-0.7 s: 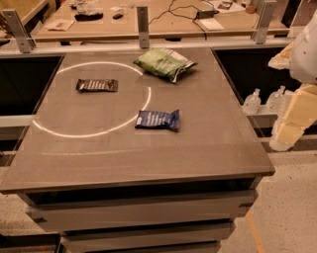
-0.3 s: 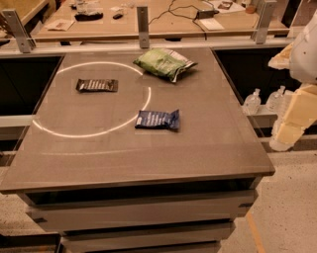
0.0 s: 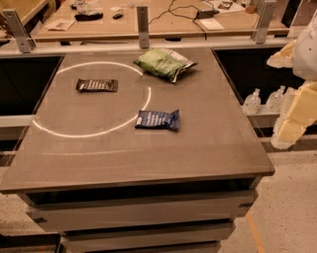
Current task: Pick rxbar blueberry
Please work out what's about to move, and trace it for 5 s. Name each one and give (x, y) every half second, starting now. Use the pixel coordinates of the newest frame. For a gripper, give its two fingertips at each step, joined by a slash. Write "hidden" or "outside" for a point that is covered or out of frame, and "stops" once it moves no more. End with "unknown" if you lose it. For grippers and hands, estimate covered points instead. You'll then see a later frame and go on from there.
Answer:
robot gripper: (268, 62)/(276, 144) (270, 66)/(277, 142) (257, 74)/(259, 142) (240, 83)/(238, 141) (231, 86)/(229, 140) (219, 85)/(215, 140) (204, 80)/(197, 137) (188, 83)/(179, 138) (173, 89)/(164, 141) (166, 93)/(158, 145) (162, 98)/(156, 147)

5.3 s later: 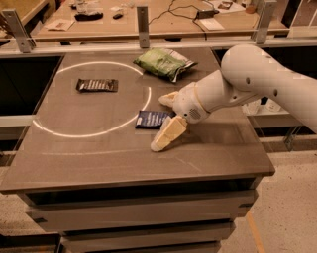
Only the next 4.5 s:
blue snack bar: (158, 120) (158, 120) (158, 120) (157, 121) (156, 123) (156, 120) (157, 111) (157, 98) (157, 85) (158, 76)
robot gripper: (160, 100)/(155, 148) (158, 103)/(153, 142) (155, 106)/(151, 137) (153, 109)/(150, 132) (152, 111)/(150, 130) (152, 109)/(151, 127) (152, 99)/(150, 118) (153, 86)/(151, 104) (154, 73)/(151, 90) (154, 64)/(152, 82)

